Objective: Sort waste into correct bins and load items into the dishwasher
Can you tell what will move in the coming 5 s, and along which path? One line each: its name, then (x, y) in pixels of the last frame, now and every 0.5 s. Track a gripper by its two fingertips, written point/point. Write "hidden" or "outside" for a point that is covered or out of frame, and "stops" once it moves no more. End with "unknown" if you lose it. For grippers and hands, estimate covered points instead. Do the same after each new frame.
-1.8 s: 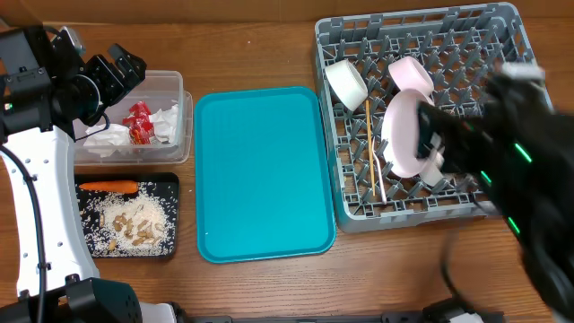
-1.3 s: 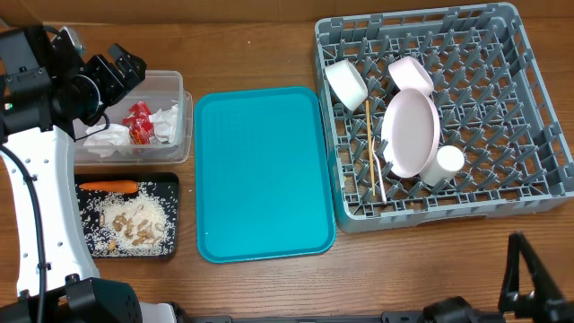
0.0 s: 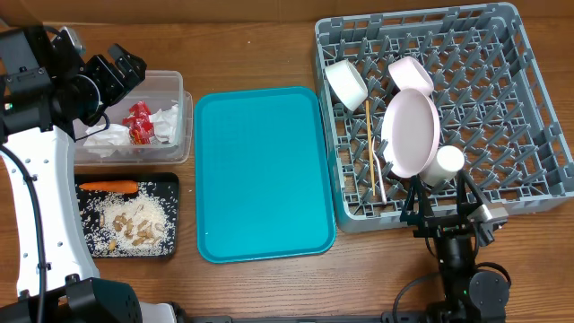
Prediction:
robot's left gripper: (111, 95)/(143, 64) (111, 95)/(143, 64) (111, 95)/(143, 64) (111, 95)/(143, 64) (111, 95)/(143, 64) (111, 95)/(143, 64) (112, 95)/(143, 64) (104, 87)/(139, 57) (125, 117)/(177, 103) (140, 202)/(189, 189) (164, 172)/(202, 165)
robot's right gripper: (415, 176)/(460, 171) (408, 182)/(451, 181) (409, 184)/(458, 179) stops

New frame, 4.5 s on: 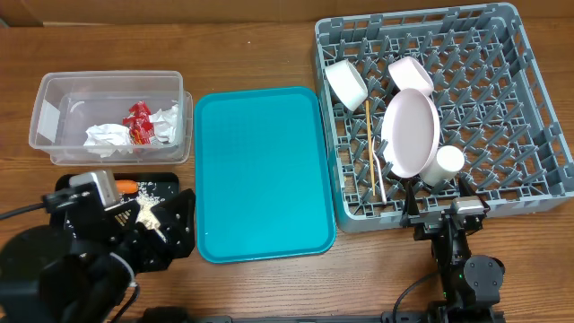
robot's left gripper: (140, 202)/(189, 189) (164, 172)/(202, 165) (174, 178)/(208, 178) (167, 190)/(207, 189) (160, 186)/(209, 194) (146, 190)/(196, 190) (138, 194)/(186, 187) stops

